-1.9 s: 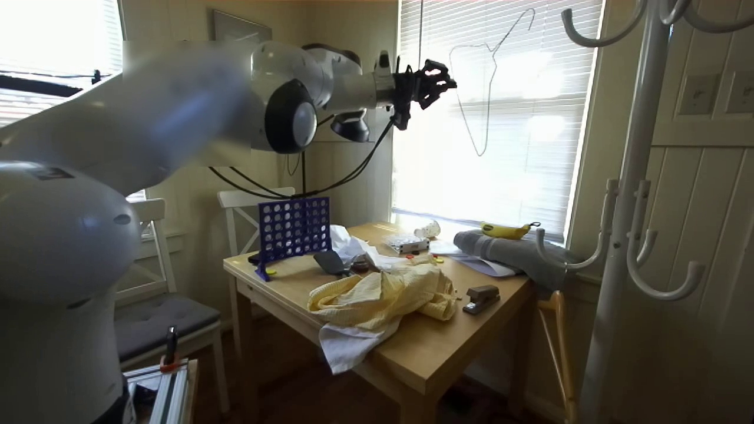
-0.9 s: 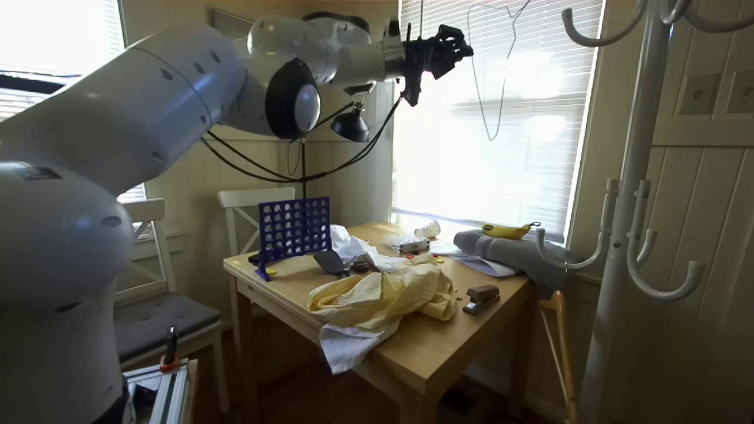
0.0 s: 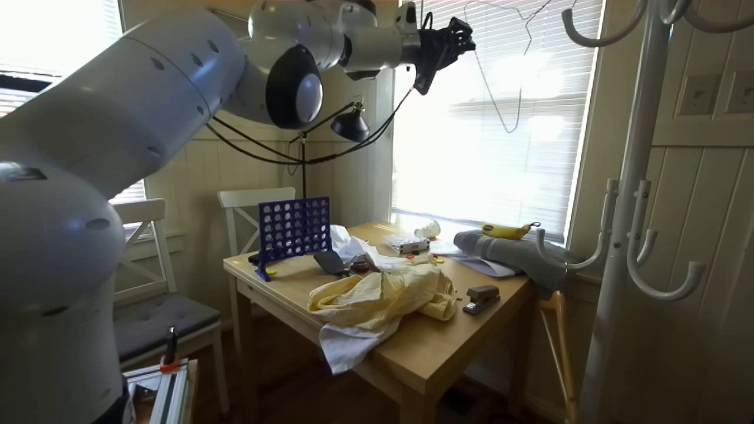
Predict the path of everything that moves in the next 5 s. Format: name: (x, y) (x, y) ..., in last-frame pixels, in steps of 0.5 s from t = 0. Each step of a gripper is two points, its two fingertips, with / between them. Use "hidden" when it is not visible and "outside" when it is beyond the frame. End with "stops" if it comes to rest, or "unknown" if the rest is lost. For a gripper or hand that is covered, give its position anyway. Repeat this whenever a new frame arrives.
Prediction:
thin wire clothes hanger: (504, 52) (512, 51) (508, 47) (505, 43) (502, 41) (513, 45) (524, 56) (522, 61) (512, 54) (502, 71) (498, 78)
gripper: (476, 41)/(475, 44) (489, 44)/(487, 47) (488, 49)/(487, 52) (484, 28)/(483, 30) (477, 29)/(476, 32) (484, 34)/(483, 37) (496, 54)/(495, 57) (489, 68)/(487, 71) (481, 52)/(480, 55) (465, 81)/(464, 84) (456, 86)/(455, 89)

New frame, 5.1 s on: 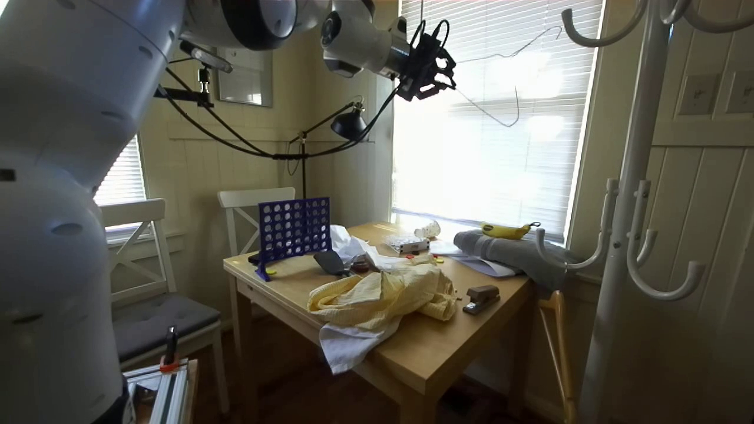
thin wire clothes hanger: (497, 78) (508, 47) (510, 65) (501, 74) (504, 52) (515, 45) (532, 49) (552, 42) (566, 40) (569, 49) (570, 62)
gripper: (457, 83)/(455, 86) (474, 48)/(473, 51) (475, 66)/(473, 69) (470, 74)/(468, 76) (474, 46)/(473, 48) (504, 15)/(502, 18) (525, 8)/(523, 11) outside outside outside/(548, 1) (554, 14)/(548, 17)

